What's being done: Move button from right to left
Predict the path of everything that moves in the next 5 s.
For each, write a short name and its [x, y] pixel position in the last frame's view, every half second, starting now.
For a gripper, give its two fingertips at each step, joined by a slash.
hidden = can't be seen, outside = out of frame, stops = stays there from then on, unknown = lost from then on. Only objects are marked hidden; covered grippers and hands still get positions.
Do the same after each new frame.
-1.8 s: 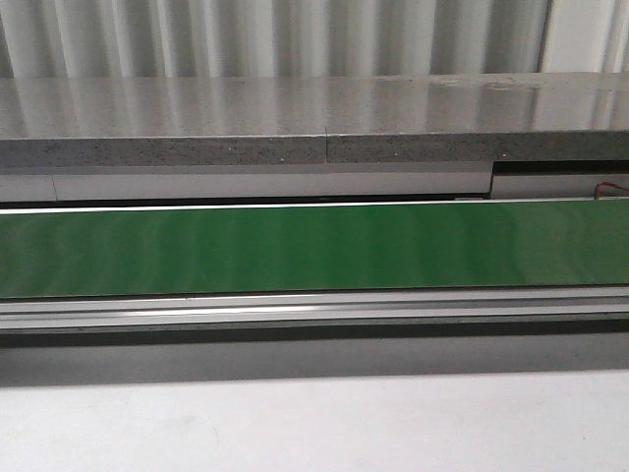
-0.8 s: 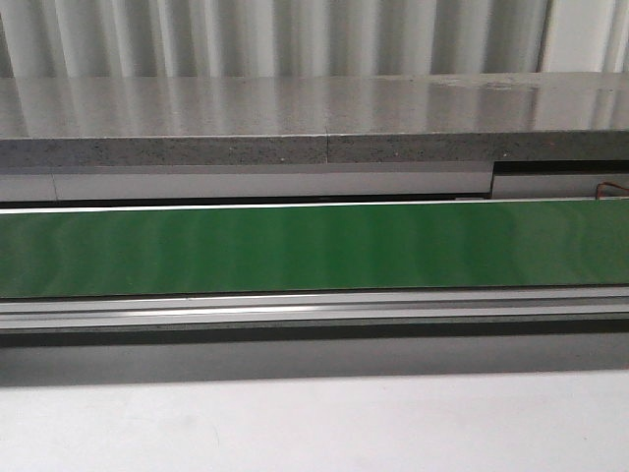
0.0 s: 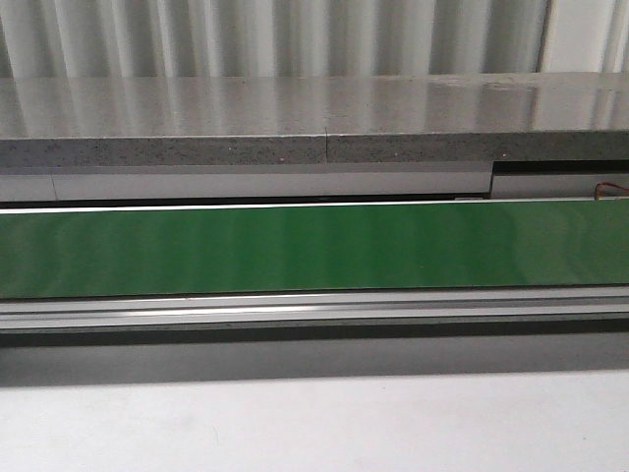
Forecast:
yellow push button with blue base: hidden hidden hidden hidden hidden hidden hidden hidden hidden [535, 218] [500, 219]
robot's right gripper: outside outside outside outside outside outside outside outside [566, 147]/[612, 156] [517, 173]/[593, 188] [500, 106]/[550, 109]

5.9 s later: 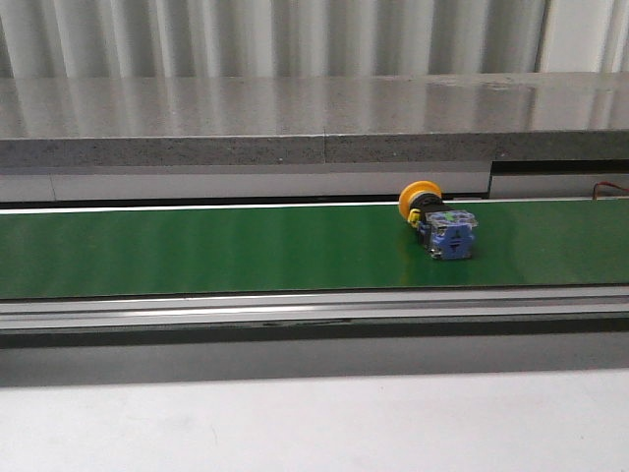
yellow push button with blue base: [438, 221] [404, 222] [370, 222] [336, 223] [302, 225] [269, 225] [235, 226] [200, 227] [170, 227] [131, 191] [106, 163]
robot's left gripper: outside outside outside outside outside outside outside/[26, 99] [133, 192]/[204, 172] [128, 256]/[199, 243] [133, 229]/[173, 224] outside/[14, 159]

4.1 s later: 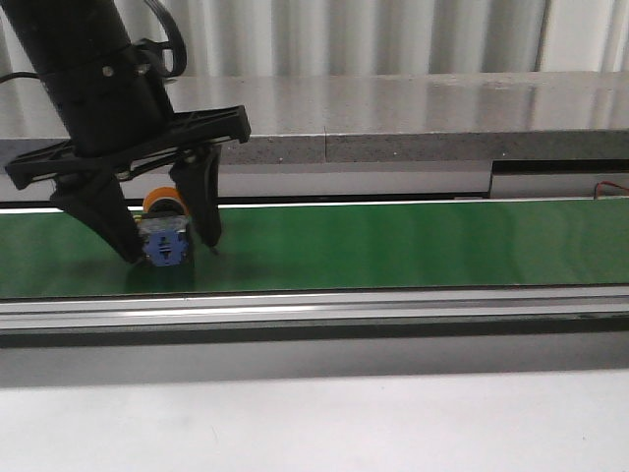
yellow push button with blue base: [164, 227] [123, 181] hidden hidden hidden hidden hidden hidden hidden hidden hidden
robot's left gripper: [130, 257]/[191, 247] [123, 218]/[163, 214] outside outside outside outside outside outside outside outside outside

